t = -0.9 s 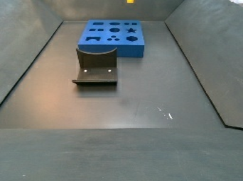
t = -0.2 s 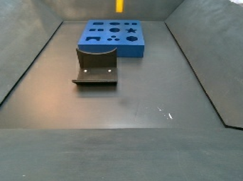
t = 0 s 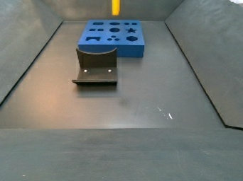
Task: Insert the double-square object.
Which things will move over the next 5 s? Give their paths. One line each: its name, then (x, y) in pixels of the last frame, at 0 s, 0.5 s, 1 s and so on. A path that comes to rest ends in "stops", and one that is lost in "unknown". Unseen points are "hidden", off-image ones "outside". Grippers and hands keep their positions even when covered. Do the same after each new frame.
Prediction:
yellow double-square peg: (116, 7) (109, 8) (104, 10) (96, 10) (91, 10) (94, 10) (95, 11) (93, 11) (93, 11) stops

